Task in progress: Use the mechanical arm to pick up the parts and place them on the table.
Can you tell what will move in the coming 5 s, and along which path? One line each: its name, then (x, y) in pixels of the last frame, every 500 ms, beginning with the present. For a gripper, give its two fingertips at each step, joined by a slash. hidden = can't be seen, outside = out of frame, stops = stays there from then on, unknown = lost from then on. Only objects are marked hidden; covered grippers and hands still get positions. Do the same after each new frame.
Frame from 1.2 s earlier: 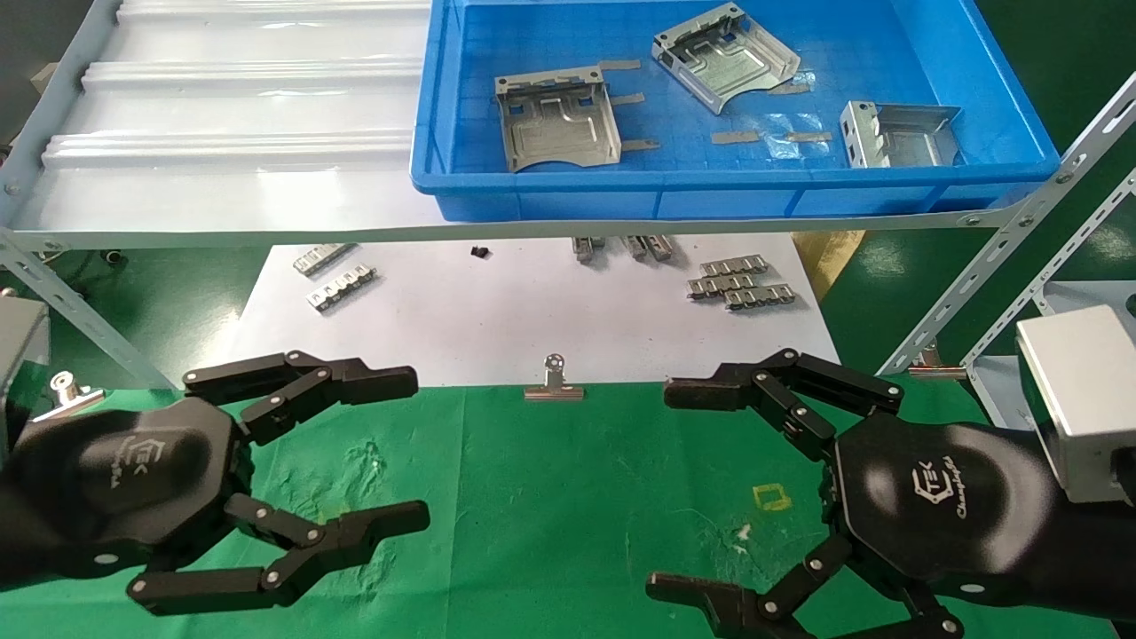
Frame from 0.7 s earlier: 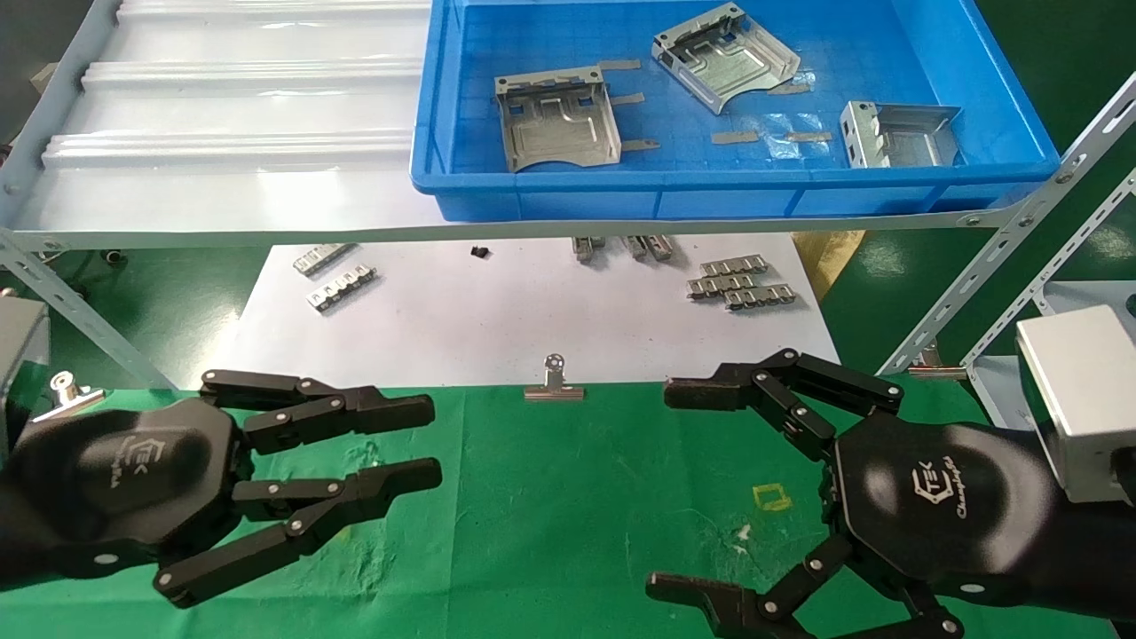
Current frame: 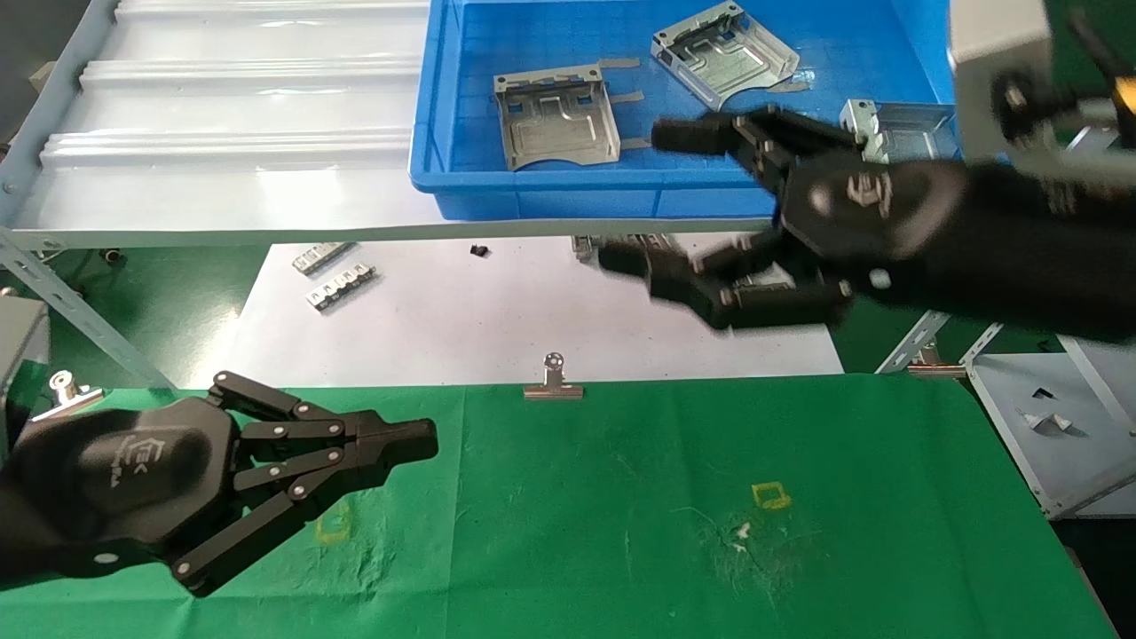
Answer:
silver sheet-metal bracket: (726, 57) (726, 57) (726, 57) (726, 55) (718, 60) (699, 40) (671, 4) (754, 133) (752, 312) (749, 492) (778, 484)
robot's left gripper: (400, 478)/(400, 470) (400, 478)/(400, 470) (398, 494)/(398, 456) (388, 528)/(387, 430) (373, 553)/(373, 414) stops
robot's right gripper: (609, 208)/(655, 130) (643, 99)/(702, 58) (648, 100)/(704, 68) (647, 93)/(684, 74) (650, 91)/(662, 85) (646, 35)/(649, 33) (635, 72)/(637, 69) (713, 264)/(714, 259) (746, 542)/(744, 537) (755, 569)/(754, 565) (780, 561)/(779, 557)

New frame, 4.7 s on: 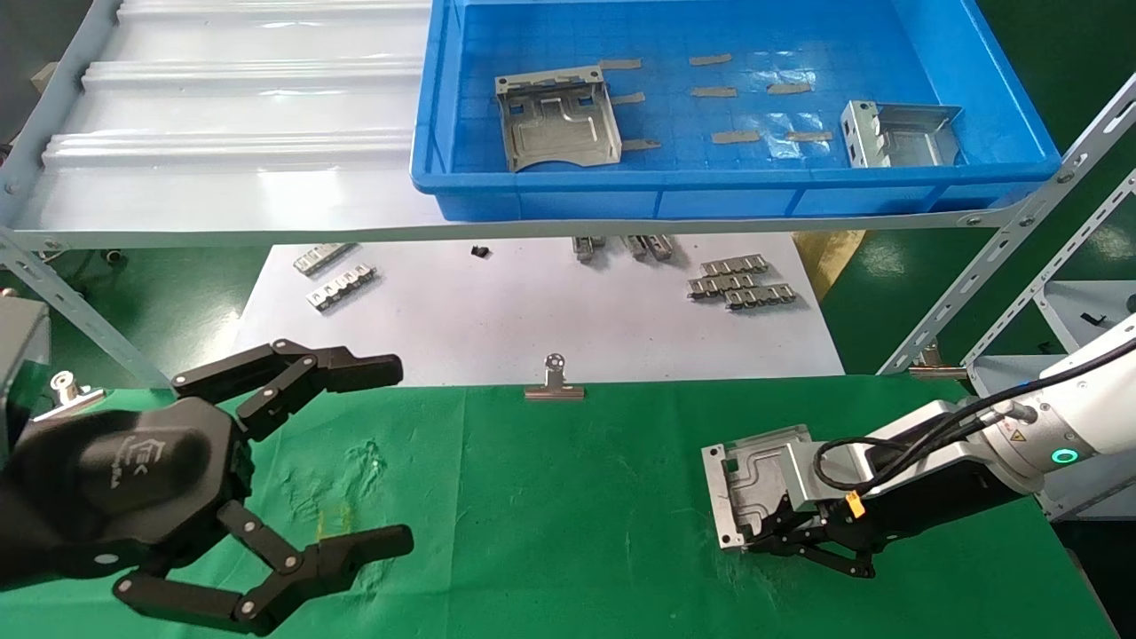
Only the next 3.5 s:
robot's right gripper: (763, 563)/(762, 558) (792, 562)/(791, 558) (798, 541)/(795, 532) (742, 503)/(738, 467) (723, 490)/(721, 422) (677, 512)/(680, 426) (640, 519)/(650, 423) (634, 534)/(646, 420)

